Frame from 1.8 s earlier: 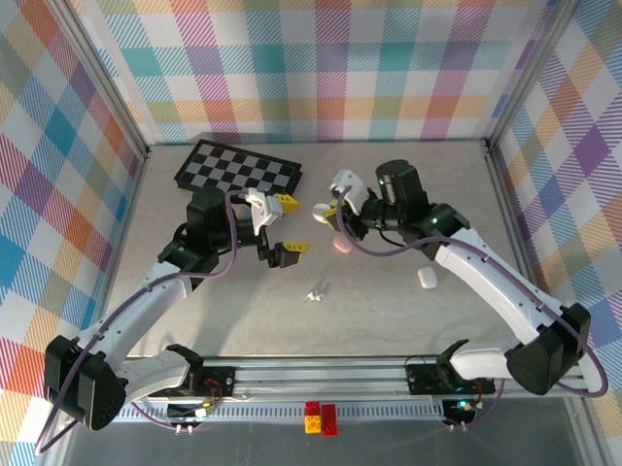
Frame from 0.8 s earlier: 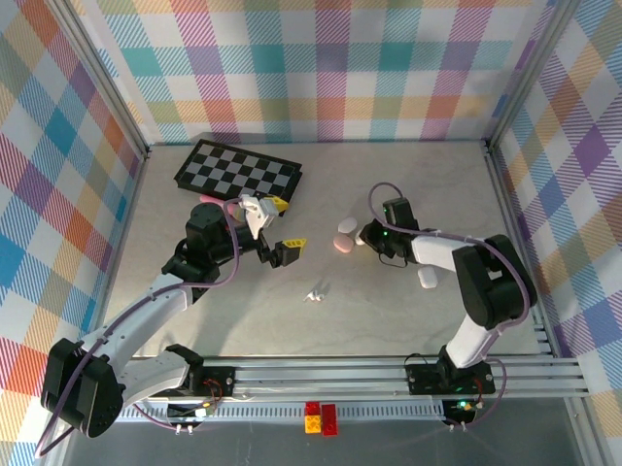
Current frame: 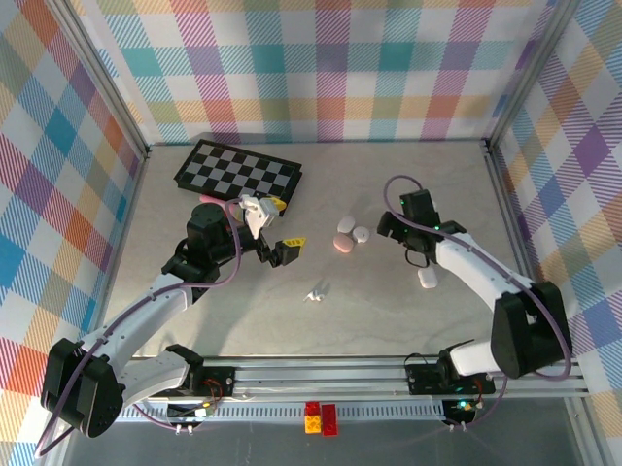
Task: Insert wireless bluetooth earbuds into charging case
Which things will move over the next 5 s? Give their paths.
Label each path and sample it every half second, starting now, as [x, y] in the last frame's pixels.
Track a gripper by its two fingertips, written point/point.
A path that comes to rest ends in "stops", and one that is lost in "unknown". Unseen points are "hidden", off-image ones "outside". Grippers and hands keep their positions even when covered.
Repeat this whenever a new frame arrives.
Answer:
white rectangular charging case: [428, 278] [426, 277] [419, 276] [419, 277] [419, 277] hidden [362, 236] [336, 235] stops
robot's left gripper: [285, 204]/[304, 237] [287, 206]/[306, 238] [287, 206]/[306, 238] [287, 206]/[306, 238] [285, 205]/[305, 237] [275, 205]/[300, 227] [271, 207]/[297, 217] [307, 225]/[318, 230] [324, 233]/[331, 236] stops
robot's right gripper: [392, 222]/[421, 233] [416, 259]/[443, 276] [411, 267]/[431, 278] [414, 272]/[429, 278] [415, 273]/[429, 278] [397, 248]/[411, 249] [356, 240]/[367, 230] [338, 241]/[346, 229] [337, 242]/[344, 230] stops

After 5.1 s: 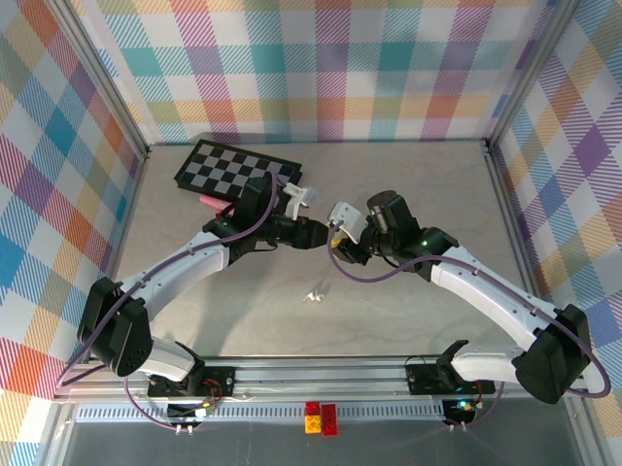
white rectangular charging case: [335, 234] [339, 236] [341, 207] [340, 205] [331, 215] [319, 229] [319, 227] [321, 226] [321, 225] [324, 228] [315, 230]
robot's left gripper: [330, 234]/[334, 236] [331, 233]/[333, 235] [335, 206]/[336, 210] [338, 203]/[338, 207] [326, 213]/[329, 234] [322, 233]/[323, 246] [323, 227]/[325, 237] [323, 227]/[325, 238] [324, 229]/[324, 234] [323, 233]/[324, 239] [314, 234]/[316, 241]
robot's right gripper: [334, 239]/[341, 226] [334, 248]/[348, 223] [350, 211]/[356, 198] [349, 195]/[349, 193] [337, 205]/[338, 202] [324, 221]/[325, 217] [325, 221]/[326, 217] [327, 218]/[329, 214] [327, 219]/[334, 203] [334, 193]/[350, 179] [351, 211]/[371, 206]

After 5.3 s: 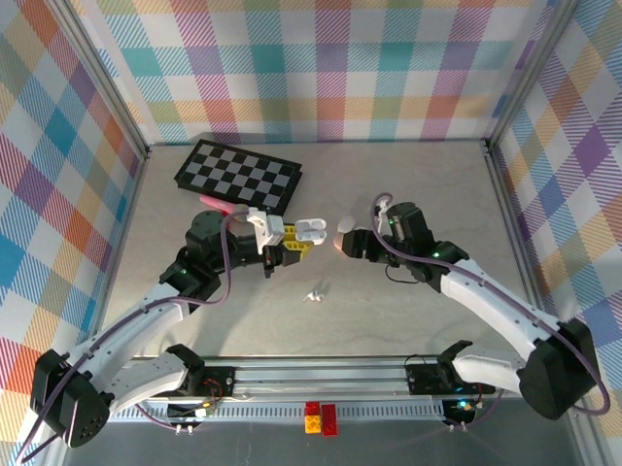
white rectangular charging case: [310, 231] [296, 231] [282, 230] [274, 230] [275, 232] [276, 233] [276, 233] [277, 234] [275, 234] [273, 235] [270, 235]
white earbud: [319, 297] [319, 297] [319, 297] [318, 297] [316, 298] [316, 298] [315, 299] [315, 300] [318, 302] [323, 305] [328, 308]
robot's left gripper: [308, 234]/[310, 241] [270, 225]/[274, 230] [271, 232]/[274, 238] [273, 235]/[276, 241] [274, 237]/[276, 243] [275, 239]/[277, 245] [275, 239]/[277, 245] [276, 239]/[278, 245] [274, 238]/[277, 244] [270, 236]/[273, 242] [269, 239]/[271, 245]
robot's right gripper: [346, 237]/[365, 239] [310, 272]/[328, 276] [300, 281]/[317, 285] [295, 283]/[311, 286] [290, 285]/[306, 287] [292, 291]/[309, 290] [300, 297]/[313, 295] [299, 295]/[309, 294] [299, 299]/[312, 296] [306, 301]/[323, 298] [290, 291]/[306, 287]

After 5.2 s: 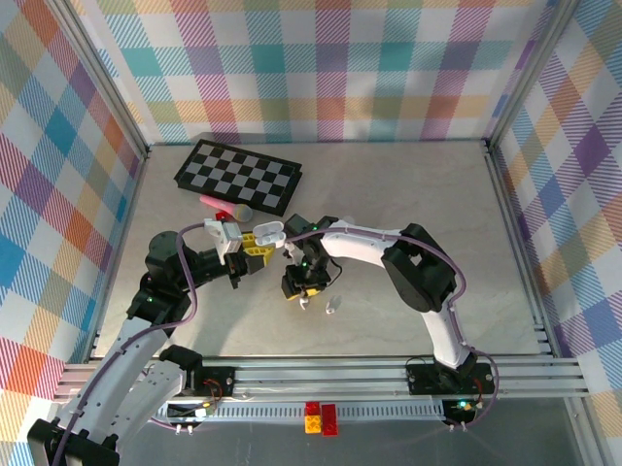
white rectangular charging case: [269, 235] [270, 235] [271, 235] [272, 234] [272, 234] [275, 234] [289, 236] [295, 235] stops
white earbud: [303, 303] [303, 305] [302, 308] [306, 309] [311, 302] [326, 278] hidden hidden hidden hidden hidden
robot's left gripper: [268, 240]/[271, 246] [269, 240]/[271, 246] [270, 239]/[273, 245] [271, 239]/[273, 245] [271, 239]/[274, 245] [270, 237]/[273, 243] [288, 242]/[291, 247] [295, 241]/[298, 246] stops
robot's right gripper: [291, 295]/[305, 291] [294, 298]/[304, 295] [296, 303]/[306, 300] [301, 306]/[308, 304] [310, 300]/[313, 298] [339, 258]/[343, 257] [340, 223]/[344, 220] [320, 216]/[323, 213] [304, 227]/[307, 223] [298, 229]/[301, 224] [296, 233]/[299, 227]

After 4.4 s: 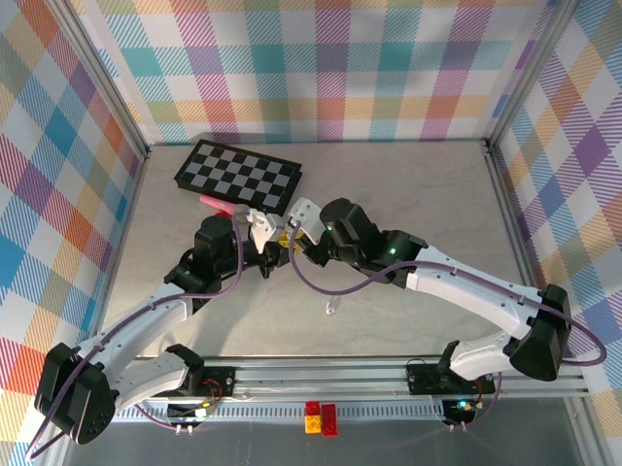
white rectangular charging case: [294, 232] [293, 232] [292, 233] [293, 233] [292, 234] [293, 231] [296, 226] [295, 227] [293, 227] [282, 220] [268, 213]
white earbud: hidden hidden hidden hidden hidden hidden [297, 229] [294, 230] [291, 230] [281, 224] [268, 217]
robot's left gripper: [297, 237]/[300, 243] [297, 241]/[300, 246] [297, 242]/[299, 247] [298, 242]/[300, 247] [299, 245]/[301, 250] [299, 240]/[301, 246] [294, 230]/[297, 235] [295, 233]/[298, 239] [295, 235]/[298, 240] [284, 227]/[288, 232] [267, 216]/[270, 220]
robot's right gripper: [300, 228]/[303, 224] [296, 233]/[300, 227] [296, 234]/[301, 226] [296, 234]/[299, 229] [295, 239]/[299, 232] [297, 243]/[307, 226] [325, 230]/[341, 214] [298, 227]/[320, 209] [301, 225]/[321, 211] [326, 221]/[348, 212] [326, 280]/[345, 280]

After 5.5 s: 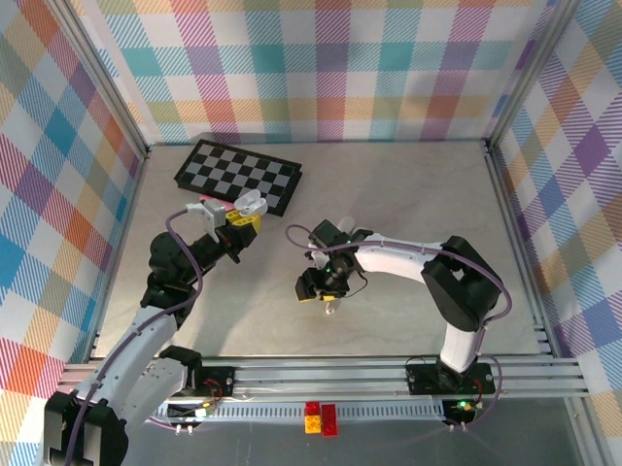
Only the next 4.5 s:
white rectangular charging case: [251, 204] [253, 205] [256, 206] [257, 207] [257, 208] [257, 208] [264, 212] [286, 225] [295, 233] [297, 235]
white earbud: [252, 208] [254, 209] [257, 210] [258, 211] [258, 212] [258, 212] [264, 216] [286, 229] [295, 236] [296, 238]
white earbud: [329, 310] [331, 314] [333, 318] [334, 320] [336, 321] [336, 318] [337, 304] hidden hidden [355, 259]
robot's left gripper: [252, 210]/[256, 213] [256, 212]/[260, 215] [257, 213]/[261, 217] [258, 214]/[262, 217] [258, 214]/[262, 217] [258, 214]/[262, 217] [263, 217]/[267, 221] [285, 230]/[288, 235] [299, 242]/[302, 247] [296, 241]/[299, 246]
robot's right gripper: [302, 295]/[320, 293] [313, 301]/[332, 299] [321, 312]/[338, 310] [325, 310]/[338, 308] [328, 315]/[338, 313] [332, 312]/[338, 311] [336, 287]/[342, 286] [349, 266]/[355, 265] [354, 259]/[359, 259] [359, 253]/[376, 254]

